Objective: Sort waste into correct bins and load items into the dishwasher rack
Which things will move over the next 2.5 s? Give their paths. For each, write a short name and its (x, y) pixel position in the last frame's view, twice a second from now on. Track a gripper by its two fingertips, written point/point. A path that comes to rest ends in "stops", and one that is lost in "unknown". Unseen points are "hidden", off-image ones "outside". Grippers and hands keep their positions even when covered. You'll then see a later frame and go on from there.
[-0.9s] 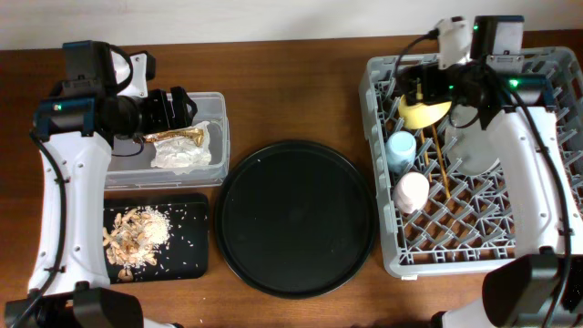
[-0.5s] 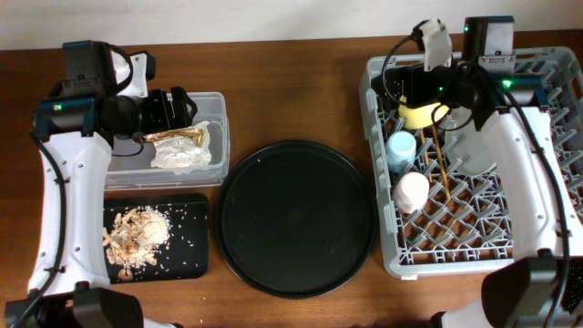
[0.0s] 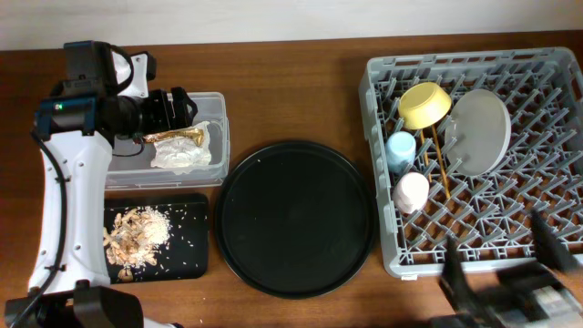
robot's left gripper: (153, 118)/(196, 109) (153, 118)/(196, 109) (143, 112)/(193, 108) (151, 193)/(204, 200) (151, 209)/(200, 208) (151, 209)/(200, 208)
robot's right gripper: (452, 241)/(531, 215) (391, 207)/(439, 194) stops

